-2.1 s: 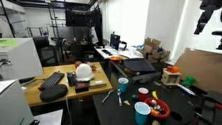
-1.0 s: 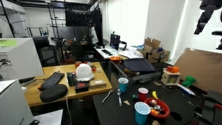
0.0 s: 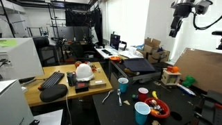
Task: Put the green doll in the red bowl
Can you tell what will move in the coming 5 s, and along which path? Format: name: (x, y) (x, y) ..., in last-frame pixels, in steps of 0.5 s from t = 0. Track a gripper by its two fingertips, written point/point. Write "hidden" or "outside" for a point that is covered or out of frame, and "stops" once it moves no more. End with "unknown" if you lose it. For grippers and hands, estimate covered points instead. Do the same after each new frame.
gripper: (173, 37)/(171, 36) (158, 40)/(153, 39) (147, 46)/(141, 46) (140, 54)/(135, 54) (137, 64)/(131, 65) (138, 70)/(133, 72) (137, 77)/(133, 80) (137, 81)/(132, 85) (134, 82)/(130, 86) (136, 86)/(133, 90) (136, 89)/(132, 92)

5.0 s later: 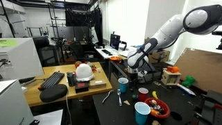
green and purple doll: (135, 97) (135, 97) (135, 97) (135, 97) (135, 97) (135, 97) (131, 87) (131, 75) (142, 73) (152, 77) (157, 83)
gripper: (136, 89)/(132, 92) (136, 91)/(133, 94) (136, 92)/(134, 96) (136, 94)/(135, 99) (135, 95)/(134, 99) (133, 95)/(133, 97) (130, 86)/(129, 88) (130, 74)/(129, 75) (143, 70)/(142, 71) (151, 76)/(150, 77) (156, 83)/(155, 82)

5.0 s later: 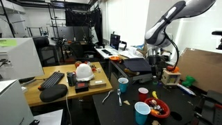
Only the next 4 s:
green and purple doll: (157, 83) (157, 92) (157, 102) (157, 106) stops
gripper: (156, 83)/(155, 82) (158, 83)/(157, 82) (156, 79)/(154, 77) (150, 69)/(149, 68) (145, 62)/(143, 62) (144, 56)/(142, 57) (146, 49)/(143, 51) (150, 46)/(146, 49) (153, 47)/(149, 49)

